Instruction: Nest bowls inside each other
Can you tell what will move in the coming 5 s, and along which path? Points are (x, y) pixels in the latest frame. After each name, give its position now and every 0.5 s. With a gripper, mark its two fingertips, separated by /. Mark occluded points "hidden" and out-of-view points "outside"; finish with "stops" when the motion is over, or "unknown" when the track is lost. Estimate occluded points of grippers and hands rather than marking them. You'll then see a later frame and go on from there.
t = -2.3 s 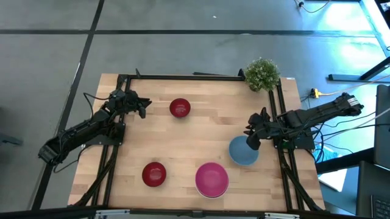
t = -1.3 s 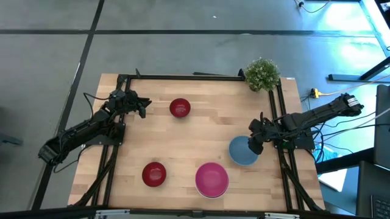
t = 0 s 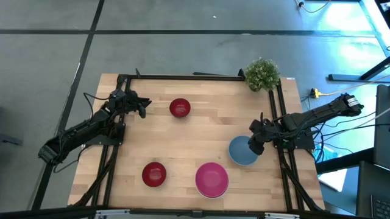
blue bowl: (244, 150) (245, 152) (245, 154) (237, 152) (228, 155) (221, 168) (214, 180) stops
robot's right gripper: (250, 141)/(252, 138) (253, 142)/(254, 141) (253, 142)/(253, 142) (247, 134)/(247, 134) (228, 142)/(228, 142) (218, 158)/(218, 158) (216, 164)/(216, 164) (217, 162)/(217, 162) (216, 166)/(216, 166) (213, 167)/(213, 166) (211, 169)/(212, 165)

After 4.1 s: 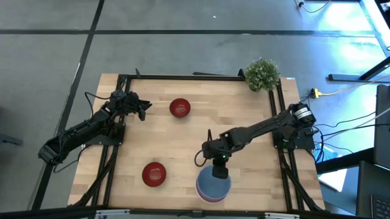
robot's left gripper: (150, 102)/(152, 104) (150, 102)/(152, 104) (150, 102)/(152, 104) (150, 102)/(152, 105) (155, 112)/(155, 114) (157, 113)/(156, 115) (156, 127)/(155, 130) (153, 140)/(152, 143) (155, 155)/(154, 158) (157, 158)/(156, 162) (156, 163)/(155, 167)
robot's right gripper: (215, 167)/(215, 167) (213, 168)/(213, 165) (211, 169)/(212, 165) (201, 151)/(201, 146) (197, 135)/(197, 130) (197, 128)/(197, 123) (196, 125)/(196, 120) (192, 121)/(192, 117) stops

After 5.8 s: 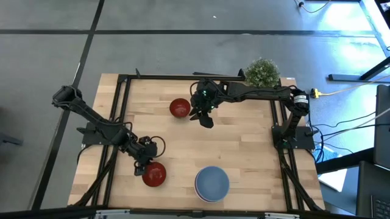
red bowl: (154, 174) (154, 174) (155, 173) (157, 172) (158, 170) (166, 158) (181, 155) (197, 152) (202, 152) (205, 160) (208, 170)
robot's left gripper: (153, 161)/(153, 165) (152, 163)/(151, 166) (152, 164)/(152, 168) (154, 164)/(154, 165) (161, 161)/(161, 161) (170, 148)/(170, 148) (187, 143)/(187, 143) (203, 142)/(203, 142) (206, 139)/(206, 139) (207, 148)/(207, 148) (214, 158)/(214, 158)
robot's right gripper: (191, 120)/(190, 116) (191, 120)/(190, 116) (191, 120)/(190, 116) (191, 120)/(190, 116) (191, 117)/(191, 113) (199, 108)/(198, 104) (206, 101)/(206, 97) (214, 105)/(213, 102) (229, 116)/(228, 114) (230, 120)/(230, 118) (230, 119)/(230, 117)

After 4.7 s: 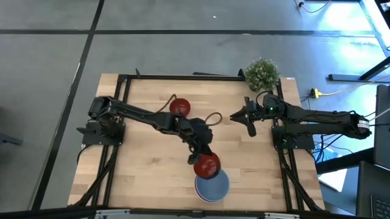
red bowl: (207, 165) (208, 173) (208, 176) (208, 181) (209, 184) (211, 185) (213, 183) stops
robot's left gripper: (212, 154)/(212, 154) (213, 162)/(213, 162) (212, 165)/(212, 165) (212, 167)/(212, 167) (214, 174)/(213, 175) (218, 172)/(217, 175) (222, 165)/(221, 169) (208, 141)/(208, 145) (195, 119)/(195, 122) (184, 109)/(185, 112) (170, 97)/(172, 99)

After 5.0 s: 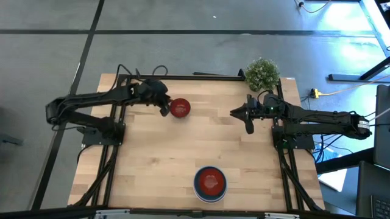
red bowl: (180, 108) (180, 108) (180, 108) (180, 108) (180, 108) (180, 108) (181, 109) (181, 109) (179, 110) (188, 112) (193, 127)
robot's left gripper: (171, 98)/(173, 100) (171, 92)/(173, 95) (172, 91)/(174, 93) (170, 95)/(172, 97) (171, 99)/(172, 101) (176, 95)/(178, 97) (175, 99)/(177, 101) (175, 101)/(176, 103) (176, 102)/(176, 102) (185, 102)/(185, 102) (196, 116)/(196, 116)

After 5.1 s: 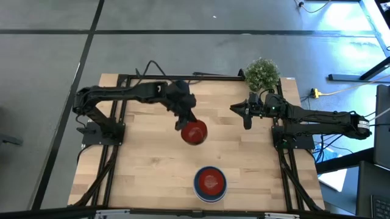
red bowl: (194, 132) (206, 154) (212, 167) (213, 174) (213, 181) stops
robot's left gripper: (196, 121)/(196, 121) (208, 143)/(208, 143) (214, 155)/(214, 155) (213, 166)/(213, 166) (212, 167)/(212, 167) (212, 166)/(213, 167) (216, 167)/(216, 170) (221, 146)/(221, 150) (205, 112)/(207, 116) (184, 104)/(186, 108) (166, 104)/(168, 107)
robot's right gripper: (230, 109)/(230, 107) (230, 114)/(230, 112) (230, 117)/(230, 115) (231, 118)/(231, 116) (231, 118)/(231, 116) (231, 119)/(231, 117) (231, 120)/(231, 117) (231, 121)/(231, 118) (233, 119)/(233, 117) (236, 114)/(236, 112) (236, 113)/(236, 110)

